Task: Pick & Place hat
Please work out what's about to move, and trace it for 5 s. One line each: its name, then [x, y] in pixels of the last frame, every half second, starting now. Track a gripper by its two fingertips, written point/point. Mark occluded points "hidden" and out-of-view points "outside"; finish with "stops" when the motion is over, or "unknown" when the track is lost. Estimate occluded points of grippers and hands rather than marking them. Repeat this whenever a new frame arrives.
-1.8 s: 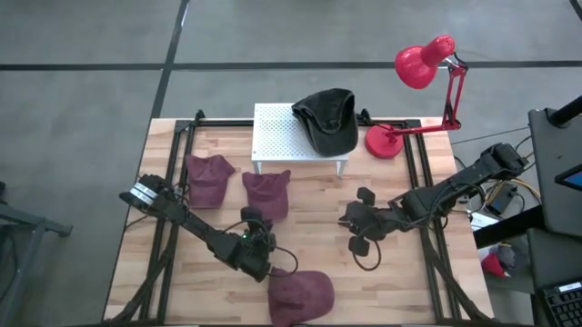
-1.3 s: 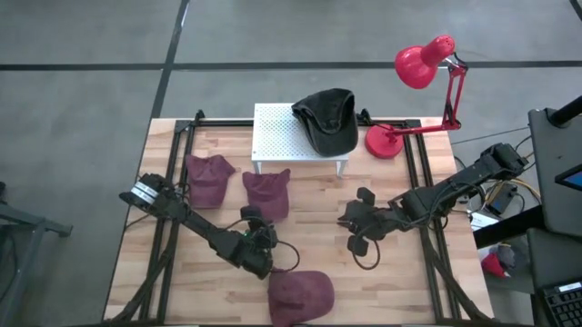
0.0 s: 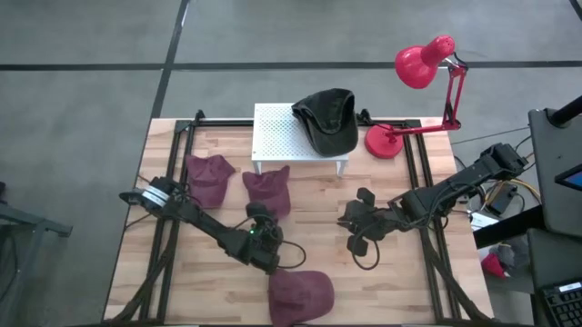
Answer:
maroon baseball cap: [268, 191] [279, 202] [280, 196] [276, 179] [272, 161] [266, 143] [262, 126] [267, 118] [270, 123] [269, 131] [268, 129]
robot's left gripper: [275, 209]/[277, 216] [281, 217]/[281, 218] [288, 232]/[288, 232] [292, 226]/[292, 226] [277, 191]/[277, 191] [264, 146]/[264, 146] [271, 149]/[271, 149] [275, 136]/[275, 137] [267, 142]/[267, 142] [269, 156]/[269, 156] [273, 149]/[273, 150]
robot's right gripper: [338, 224]/[339, 221] [339, 224]/[340, 221] [340, 224]/[341, 221] [343, 223]/[344, 220] [342, 218]/[342, 215] [340, 208]/[341, 205] stops

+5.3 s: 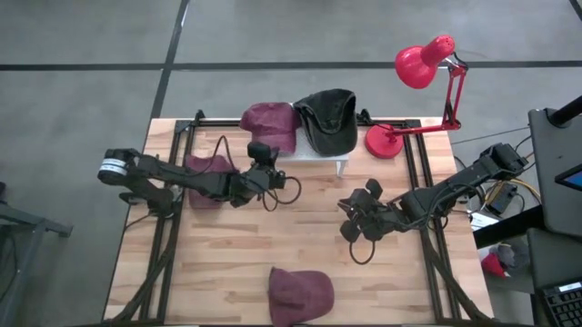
robot's left gripper: [278, 148]/[278, 148] [278, 146]/[279, 148] [278, 143]/[282, 150] [280, 155]/[284, 164] [283, 156]/[285, 164] [281, 156]/[285, 167] [259, 178]/[260, 190] [215, 212]/[218, 224] [211, 212]/[213, 222] [209, 208]/[211, 218] [205, 202]/[207, 212]

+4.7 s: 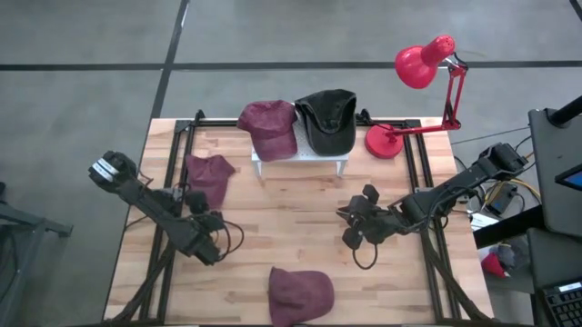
maroon baseball cap: [208, 180] [208, 180] [209, 172] [211, 169] [213, 165] [216, 159] stops
robot's left gripper: [207, 205]/[209, 215] [206, 199]/[209, 208] [208, 199]/[211, 208] [204, 198]/[206, 207] [210, 189]/[214, 197] [209, 183]/[213, 190] [213, 183]/[217, 190] [207, 179]/[211, 186] [229, 174]/[232, 182] [220, 169]/[222, 177] [215, 172]/[216, 181]

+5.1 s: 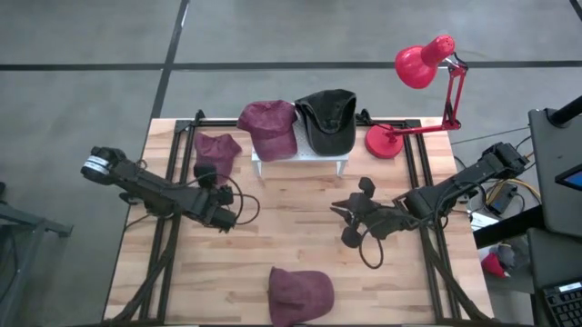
maroon baseball cap: [216, 158] [216, 158] [216, 158] [216, 158] [217, 155] [219, 152] [221, 150] [218, 154] [230, 173] [249, 193] [282, 201]
robot's left gripper: [213, 176]/[214, 184] [212, 191]/[214, 198] [210, 185]/[212, 192] [207, 179]/[211, 188] [202, 175]/[206, 185] [205, 169]/[209, 178] [210, 166]/[210, 167] [203, 165]/[203, 165] [212, 175]/[212, 175] [220, 210]/[220, 210] [243, 211]/[243, 212]

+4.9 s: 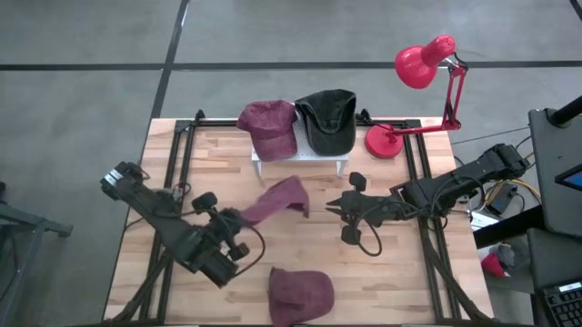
maroon baseball cap: [277, 201] [302, 203] [300, 186] [329, 208] [322, 170] [296, 144] [306, 149] [324, 160] [323, 157] [310, 144] [296, 131]
robot's left gripper: [240, 213]/[240, 214] [255, 209]/[255, 209] [257, 200]/[257, 200] [273, 195]/[274, 195] [272, 175]/[272, 176] [234, 137]/[234, 137] [270, 173]/[270, 174] [289, 168]/[289, 168] [284, 170]/[284, 170] [268, 156]/[268, 156] [250, 148]/[250, 149]
robot's right gripper: [327, 209]/[327, 206] [327, 209]/[327, 206] [330, 202]/[331, 199] [340, 195]/[340, 192] [342, 222]/[342, 218] [363, 157]/[365, 154] [373, 115]/[377, 112] [345, 116]/[349, 113] [363, 92]/[367, 89] [362, 95]/[365, 93] [373, 89]/[377, 87]

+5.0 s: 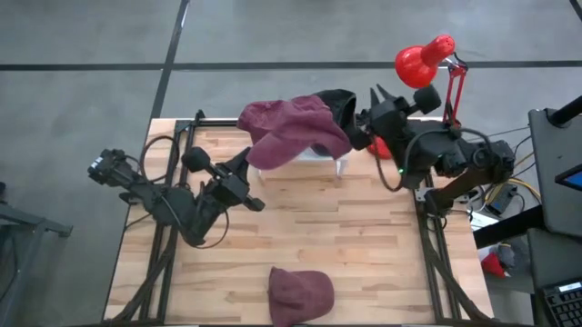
maroon baseball cap: [296, 131] [286, 125] [309, 157] [258, 193] [260, 97] [286, 112] [300, 119] [265, 91] [258, 110] [263, 98] [262, 97]
robot's left gripper: [250, 148]/[250, 149] [238, 144]/[239, 144] [250, 150]/[250, 151] [226, 158]/[226, 158] [216, 109]/[216, 109] [246, 120]/[246, 120] [254, 111]/[254, 111] [220, 98]/[220, 98] [220, 118]/[220, 118] [229, 114]/[229, 114] [223, 112]/[223, 112]
robot's right gripper: [373, 89]/[377, 87] [390, 91]/[394, 89] [358, 129]/[360, 126] [343, 170]/[344, 166] [351, 171]/[352, 168] [355, 166]/[356, 163] [354, 166]/[355, 163] [348, 163]/[350, 160] [322, 153]/[324, 149] [291, 162]/[292, 156] [261, 150]/[267, 140]

